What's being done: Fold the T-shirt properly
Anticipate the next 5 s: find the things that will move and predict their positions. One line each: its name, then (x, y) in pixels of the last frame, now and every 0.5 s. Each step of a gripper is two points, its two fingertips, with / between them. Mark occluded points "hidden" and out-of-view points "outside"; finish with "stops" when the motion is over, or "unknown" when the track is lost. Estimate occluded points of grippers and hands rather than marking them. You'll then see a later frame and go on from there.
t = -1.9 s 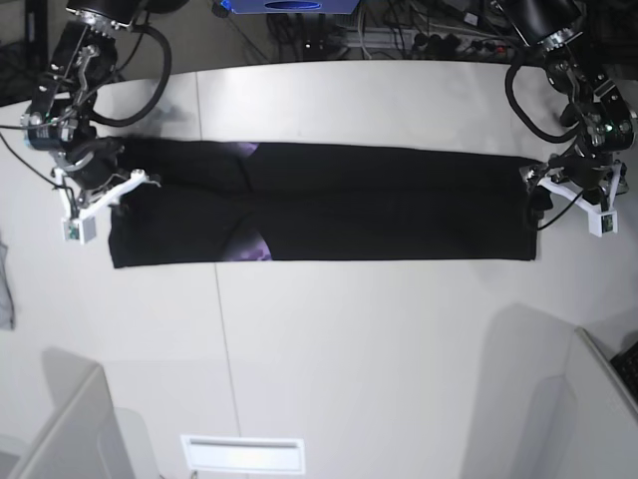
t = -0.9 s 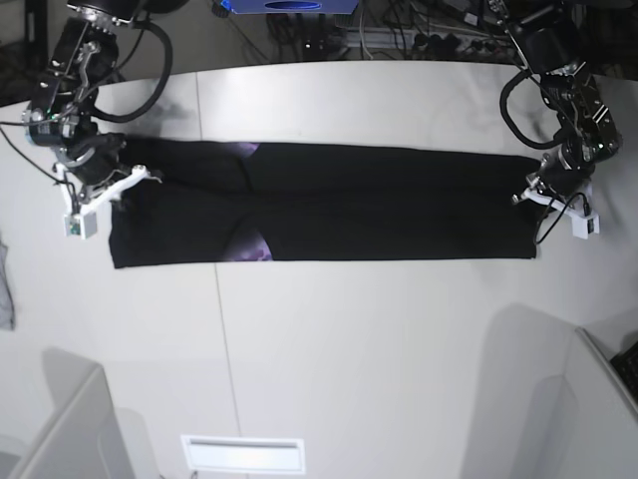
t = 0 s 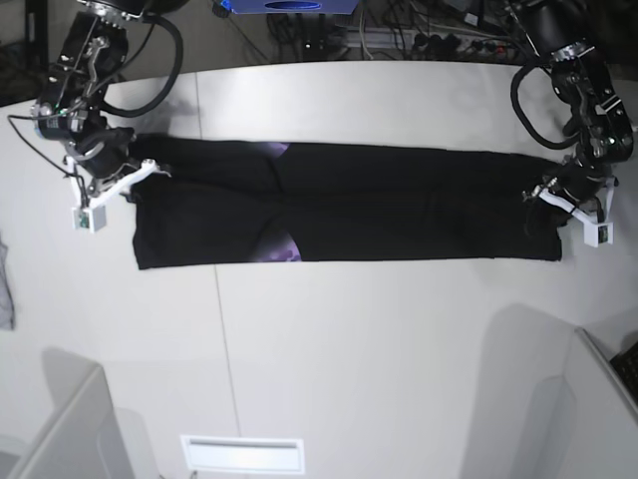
black T-shirt with sun print: (342, 204) (321, 203) (311, 203) (301, 203) (292, 203) (281, 201) (275, 201) stops
robot's left gripper: (550, 230)/(546, 230) (490, 225)/(486, 225) (447, 222)/(443, 222) (393, 230)/(389, 230) (358, 226)/(354, 225) (323, 228)/(319, 227) (319, 228)/(315, 227) (317, 225)/(290, 219) (279, 225)/(247, 212) (467, 230)/(466, 230) (513, 203)/(513, 203)
robot's right gripper: (141, 208)/(141, 208) (141, 208)/(141, 208) (142, 208)/(141, 208) (142, 208)/(142, 208) (140, 208)/(140, 208) (141, 208)/(140, 208) (141, 209)/(141, 209) (141, 209)/(141, 209) (138, 210)/(138, 210) (134, 225)/(110, 213) (138, 216)/(116, 209)

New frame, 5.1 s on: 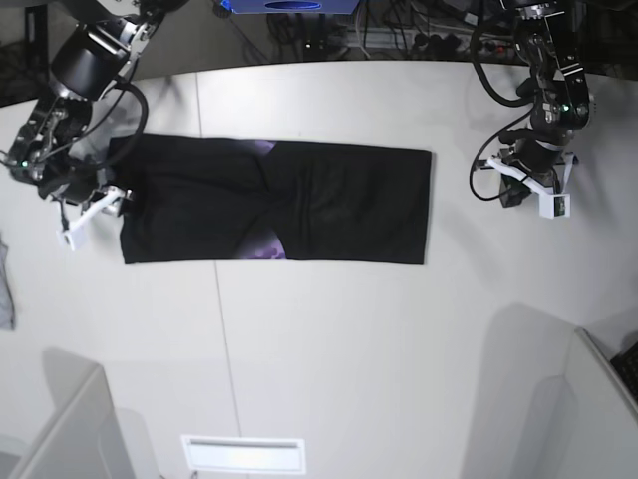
black T-shirt with sun print: (274, 201) (274, 201) (274, 201) (274, 201) (270, 200) (267, 199) (263, 198) (245, 208) (248, 218) (277, 218) (298, 217)
robot's left gripper: (504, 205)/(503, 205) (500, 200)/(499, 200) (501, 197)/(500, 197) (498, 202)/(498, 202) (462, 215)/(462, 215) (446, 217)/(445, 217) (411, 225)/(411, 225) (371, 234)/(370, 234) (366, 233)/(366, 233) (367, 224)/(367, 224) (382, 221)/(381, 221)
robot's right gripper: (140, 216)/(118, 208) (117, 200)/(99, 190) (136, 225)/(117, 210) (149, 218)/(128, 206) (159, 215)/(140, 205) (152, 208)/(150, 207) (143, 213)/(140, 212) (144, 241)/(141, 240) (175, 262)/(172, 262) (240, 265)/(236, 265) (304, 264)/(301, 265)

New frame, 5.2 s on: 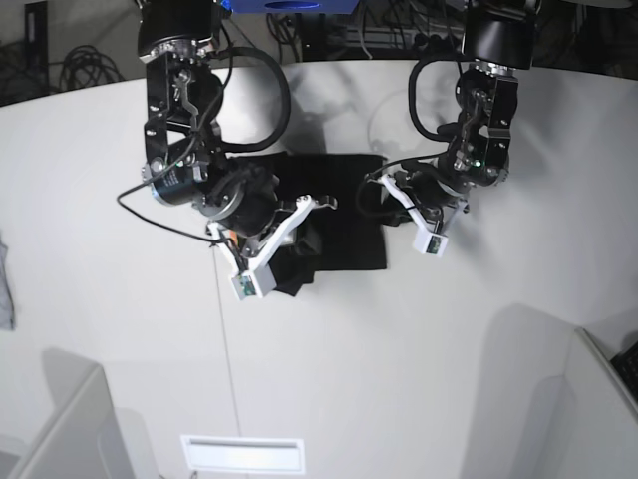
black T-shirt with sun print: (304, 217) (312, 218) (312, 218) (312, 218) (313, 217) (318, 215) (324, 214) stops
robot's left gripper: (384, 222)/(384, 222) (431, 210)/(431, 210) (477, 183)/(476, 183) (481, 174)/(481, 174) (480, 177)/(480, 177) (479, 174)/(479, 174) (507, 176)/(507, 176) (488, 195)/(488, 195) (449, 218)/(435, 218) (412, 217)/(372, 221) (386, 216)/(360, 224)
robot's right gripper: (317, 257)/(313, 257) (347, 250)/(344, 251) (346, 247)/(343, 248) (351, 252)/(348, 253) (361, 247)/(338, 249) (402, 233)/(362, 241) (465, 212)/(427, 236) (342, 262)/(335, 263) (248, 230)/(248, 230) (237, 218)/(237, 218) (237, 207)/(237, 207)

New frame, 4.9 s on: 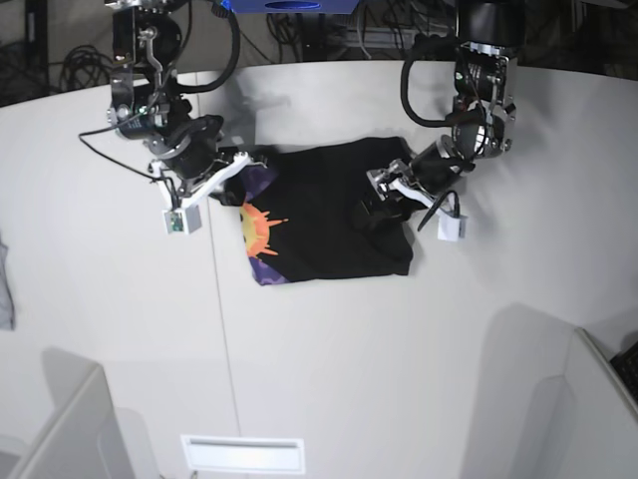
black T-shirt with sun print: (325, 213) (324, 208) (341, 204) (330, 188) (314, 178) (323, 184) (315, 188) (315, 203) (317, 209) stops
robot's left gripper: (389, 217)/(355, 227) (379, 209)/(374, 210) (391, 217)/(386, 215) (354, 217)/(351, 211) (339, 228)/(338, 221) (332, 234)/(332, 228) (310, 239)/(310, 233) (312, 252)/(313, 246) (288, 300)/(292, 254) (368, 346)/(368, 346) (463, 245)/(463, 245)
robot's right gripper: (237, 210)/(237, 210) (192, 199)/(192, 199) (147, 176)/(146, 176) (127, 158)/(127, 158) (127, 159)/(127, 159) (127, 159)/(127, 158) (129, 159)/(128, 159) (132, 156)/(132, 156) (138, 160)/(138, 160) (124, 173)/(124, 173) (95, 194)/(95, 194)

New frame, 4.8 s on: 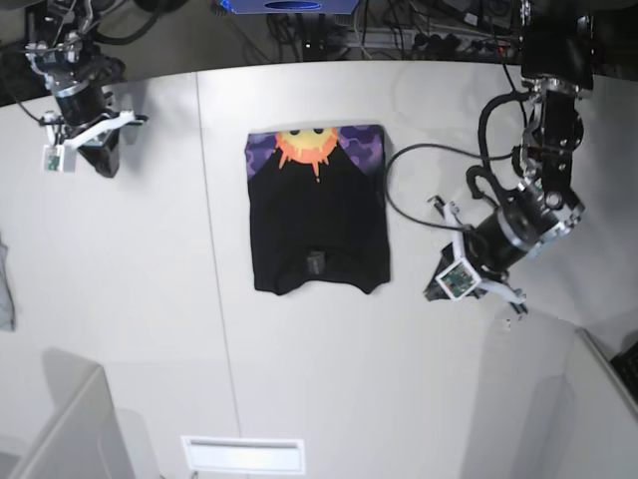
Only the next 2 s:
robot's left gripper: (433, 295)/(433, 295) (467, 165)/(466, 164) (477, 82)/(476, 81) outside outside
robot's right gripper: (106, 184)/(106, 184) (85, 181)/(85, 181) (112, 92)/(112, 92) outside outside

